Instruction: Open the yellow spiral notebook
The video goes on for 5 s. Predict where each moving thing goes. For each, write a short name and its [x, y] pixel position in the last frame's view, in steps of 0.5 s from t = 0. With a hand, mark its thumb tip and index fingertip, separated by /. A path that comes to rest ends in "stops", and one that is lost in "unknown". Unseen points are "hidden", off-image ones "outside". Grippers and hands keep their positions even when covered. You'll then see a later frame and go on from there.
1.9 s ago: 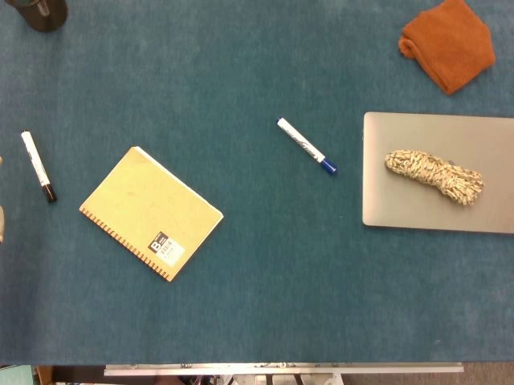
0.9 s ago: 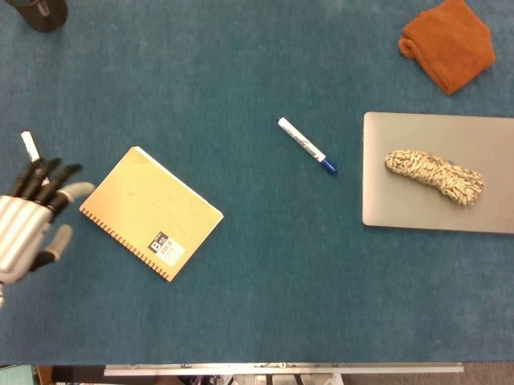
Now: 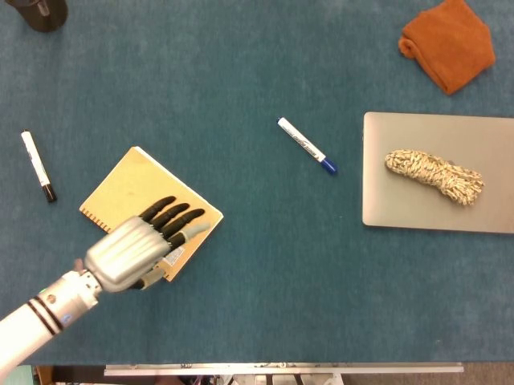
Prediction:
yellow spiral notebook: [152, 213] [152, 213] [152, 213] [149, 210] [143, 205] [142, 205] [142, 205] [143, 203] [155, 193] [159, 187] [159, 185]
five-fingered robot hand: [163, 270]/[210, 225] [188, 274]/[235, 228] [200, 272]/[247, 227] [189, 264]/[235, 219] [171, 264]/[218, 218] [150, 265]/[198, 220] [134, 263]/[181, 219] [138, 261]/[186, 218] [166, 248]/[213, 204] [182, 215]/[227, 165] [203, 179]/[206, 146]

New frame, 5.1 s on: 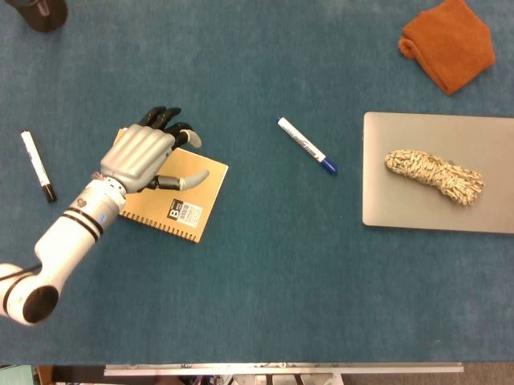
yellow spiral notebook: [159, 185] [159, 185] [156, 190] [147, 202] [163, 225] [169, 230] [169, 230] [169, 230] [166, 227] [158, 219] [143, 205]
five-fingered robot hand: [208, 172]/[198, 146] [191, 156]/[176, 133] [164, 165]/[146, 142] [135, 187]/[115, 164] [134, 230]/[120, 205] [144, 251]/[178, 187] [192, 249]/[241, 194] [221, 250]/[267, 194] [229, 243]/[274, 187] [221, 218]/[262, 160] [202, 183]/[235, 122]

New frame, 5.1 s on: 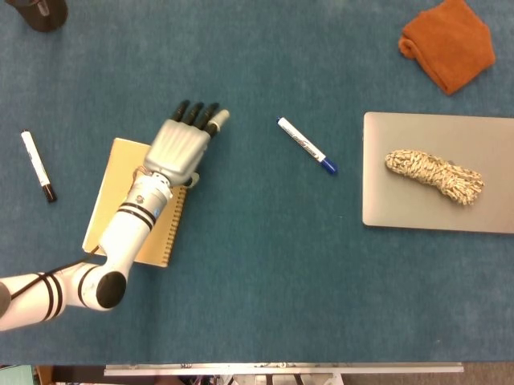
yellow spiral notebook: [140, 202] [139, 201] [139, 201] [139, 201] [139, 201] [149, 202] [155, 203] stops
five-fingered robot hand: [198, 175]/[227, 113] [171, 183]/[199, 115] [125, 214]/[104, 190] [110, 232]/[90, 209] [117, 243]/[97, 219] [147, 256]/[131, 230] [145, 252]/[158, 212] [117, 237]/[161, 189] [106, 227]/[155, 189] [107, 223]/[154, 186] [114, 223]/[159, 185]

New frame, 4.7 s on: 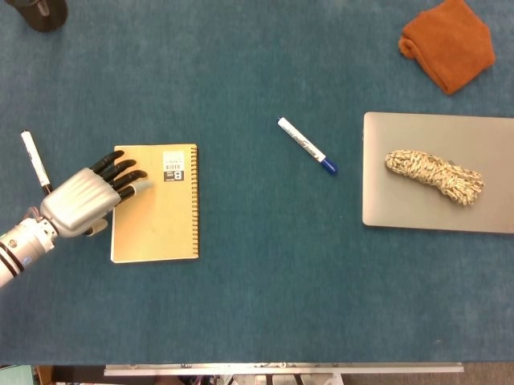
yellow spiral notebook: [155, 203] [161, 202] [187, 200] [208, 196] [215, 190] [201, 197] [149, 198] [142, 201] [156, 202] [175, 206] [181, 209]
five-fingered robot hand: [107, 222]/[152, 184] [118, 224]/[163, 185] [151, 229]/[192, 188] [179, 226]/[214, 186] [190, 217]/[205, 211] [177, 215]/[189, 214] [127, 209]/[139, 209] [161, 204]/[171, 207] [205, 199]/[217, 200] [243, 206]/[260, 202] [261, 207]/[302, 161]

